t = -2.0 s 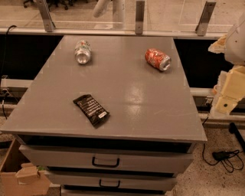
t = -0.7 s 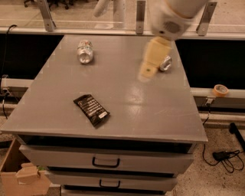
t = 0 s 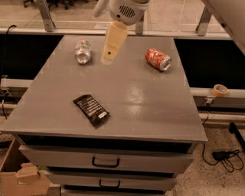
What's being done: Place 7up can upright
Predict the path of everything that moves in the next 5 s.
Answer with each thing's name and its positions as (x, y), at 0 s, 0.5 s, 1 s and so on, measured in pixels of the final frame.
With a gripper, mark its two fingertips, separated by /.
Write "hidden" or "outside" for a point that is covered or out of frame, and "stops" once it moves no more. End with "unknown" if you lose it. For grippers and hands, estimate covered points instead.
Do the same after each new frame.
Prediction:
white and green 7up can: (83, 52) (83, 52) (83, 52) (83, 52) (83, 52) (83, 52) (83, 52) (83, 52) (82, 52) (82, 49) (83, 38)
robot gripper with yellow fingers: (106, 63)/(117, 16) (103, 61)/(115, 18) (93, 56)/(109, 21) (82, 51)/(102, 24) (67, 46)/(93, 28) (62, 47)/(90, 31) (60, 49)/(90, 36) (63, 52)/(91, 41) (72, 54)/(91, 47) (72, 49)/(89, 42) (71, 34)/(87, 28)

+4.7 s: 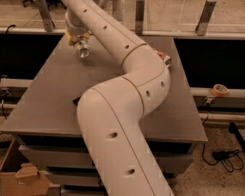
white and green 7up can: (81, 46) (84, 33) (94, 26) (109, 22) (124, 18) (121, 17) (127, 19) (135, 26) (141, 38) (140, 37) (142, 43)
robot gripper with yellow fingers: (71, 44)/(88, 38) (71, 29)/(86, 23) (80, 20)/(94, 14) (94, 14)/(107, 9) (108, 9)/(121, 3) (106, 7)/(118, 2) (112, 10)/(123, 2) (121, 17)/(132, 7) (130, 29)/(140, 16) (129, 28)/(139, 15) (131, 34)/(140, 21)

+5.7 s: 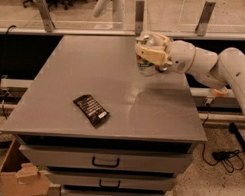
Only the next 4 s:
white and green 7up can: (146, 56) (149, 64) (151, 71) (152, 77) (152, 79) stops
robot gripper with yellow fingers: (136, 48)/(144, 34) (140, 57)/(147, 42) (144, 67)/(150, 50) (146, 75)/(151, 57) (146, 81)/(151, 60) (152, 89)/(153, 57) (172, 80)/(176, 33) (187, 67)/(196, 15) outside

